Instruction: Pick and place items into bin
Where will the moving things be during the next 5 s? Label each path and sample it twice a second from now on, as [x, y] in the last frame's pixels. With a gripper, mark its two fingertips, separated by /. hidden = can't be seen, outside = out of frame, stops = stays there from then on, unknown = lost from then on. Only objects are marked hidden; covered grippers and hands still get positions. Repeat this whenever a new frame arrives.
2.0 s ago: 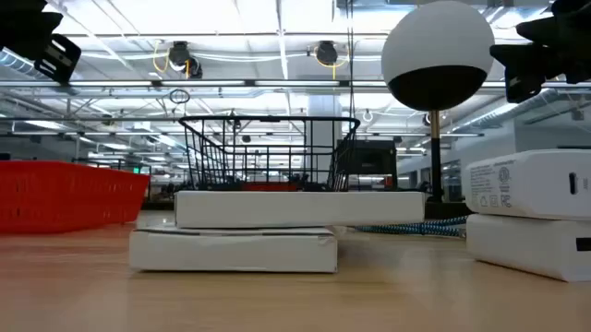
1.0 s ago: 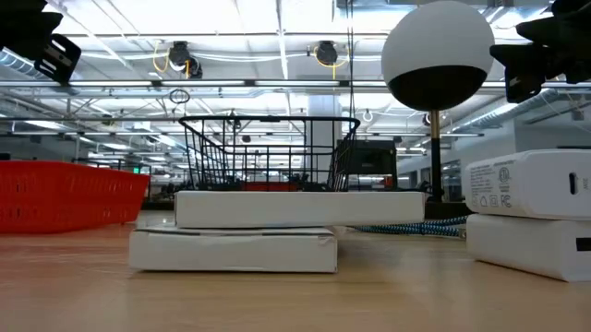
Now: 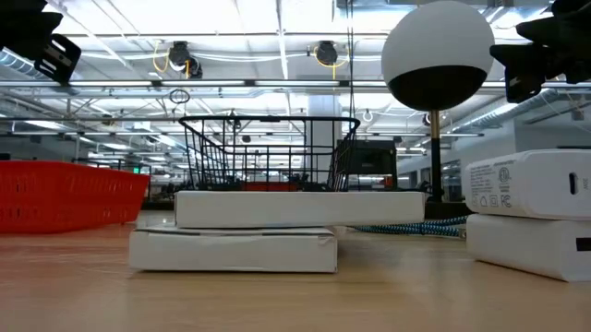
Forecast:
white charger with printed label: [537, 184] [537, 184] [537, 184] [537, 184] [537, 184] [537, 184] [536, 184] [534, 184] [522, 171] [494, 140] [370, 50]
plain white USB charger: [538, 246] [538, 246] [538, 246] [538, 246] [538, 246] [538, 246] [538, 246] [538, 246] [535, 246] [528, 244] [525, 243]
robot's right gripper: [529, 39]/[503, 57] [529, 12]/[503, 37] outside/[497, 28] outside [587, 68]/[470, 118] outside/[487, 167] outside/[481, 173] outside/[492, 180] outside/[508, 195] [539, 152]/[469, 160] [369, 14]/[351, 41]

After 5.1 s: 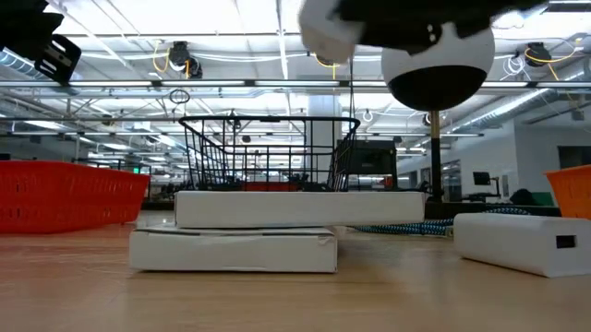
white charger with printed label: [332, 24] hidden [251, 39] [255, 76] [262, 138] hidden hidden hidden hidden hidden hidden
robot's right gripper: [332, 6]/[330, 27] outside [248, 9]/[267, 11] [263, 60]/[277, 68] [258, 139]/[272, 141] [268, 194]/[283, 193] [259, 194]/[275, 196] [254, 199]/[270, 200] [253, 180]/[276, 182] [263, 45]/[276, 72] outside/[373, 26]

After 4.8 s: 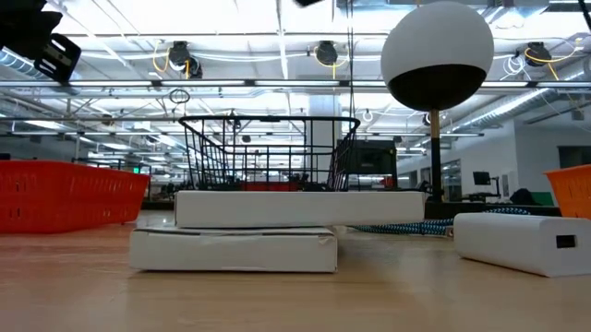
plain white USB charger: [525, 243] [525, 243] [525, 243] [525, 243] [525, 243] [492, 242] [496, 243] [491, 226] [545, 247] [560, 247] [575, 248]
robot's right gripper: outside outside/[465, 126] outside/[458, 218] [581, 237]/[444, 215] [572, 246]/[448, 224] [547, 247]/[473, 235] [557, 244]/[457, 227] [585, 283]/[439, 248] outside/[461, 266] outside/[507, 282] outside/[531, 292]

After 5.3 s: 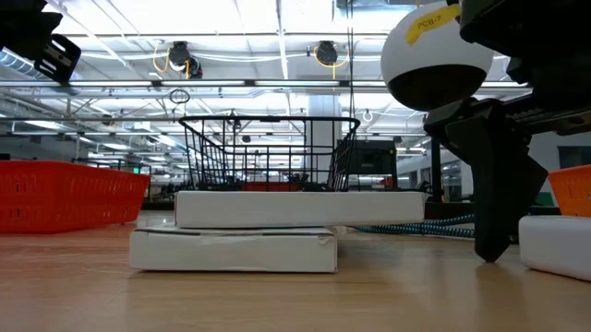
plain white USB charger: [584, 248] [526, 192] [511, 233] [510, 234] [508, 234] [507, 235] [498, 227] [433, 158] [313, 56] [266, 67] [270, 124]
robot's right gripper: outside/[511, 268] [494, 93]/[424, 103] [537, 151]/[465, 159] [562, 227]/[462, 203] [565, 270]/[473, 239] [543, 255]/[465, 234] [517, 243]/[470, 231] [474, 163]/[432, 165] [283, 34]/[289, 41] [256, 62]/[269, 70] [264, 126]/[278, 132]

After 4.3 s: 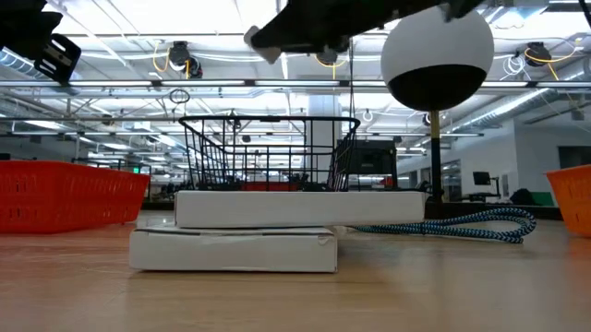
plain white USB charger: [264, 44] [268, 101] [273, 158] [271, 188] hidden hidden hidden hidden hidden hidden hidden
robot's left gripper: [55, 14]/[38, 0] [55, 14]/[37, 1] [55, 10]/outside [55, 10]/outside [55, 10]/outside [55, 4]/outside outside [106, 10]/outside stops
robot's right gripper: [256, 41]/[270, 47] [268, 98]/[281, 105] [263, 156]/[276, 164] [256, 175]/[270, 184] [242, 136]/[257, 149] [244, 2]/[246, 42] outside outside/[409, 25] [387, 69]/[422, 157] [387, 136]/[429, 206] [389, 166]/[433, 233]

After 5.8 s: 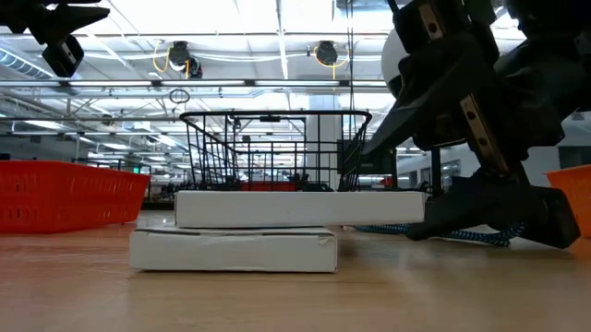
long white cardboard box: [299, 208] [282, 208] [264, 207] [261, 207] [261, 207] [261, 207] [262, 207] [266, 207] [273, 204] [281, 201] [285, 199]
blue braided cable: [436, 228] [431, 228] [425, 229] stops
robot's left gripper: [108, 8]/outside [108, 8]/outside [108, 9]/outside [118, 32]/[112, 20] [102, 50]/[101, 48] [84, 89]/[84, 89] [134, 190]/[134, 190] [156, 199]/[156, 199] [163, 212]/[163, 212] [166, 211]/[166, 211] [175, 228]/[175, 228]
robot's right gripper: [366, 161]/[408, 236] [350, 156]/[391, 237] [356, 188]/[393, 256] [391, 235]/[432, 297] [386, 227]/[425, 289] [375, 214]/[411, 276] [372, 208]/[408, 272] [363, 200]/[398, 263] [402, 247]/[444, 306] [372, 227]/[411, 285] [360, 213]/[383, 254]

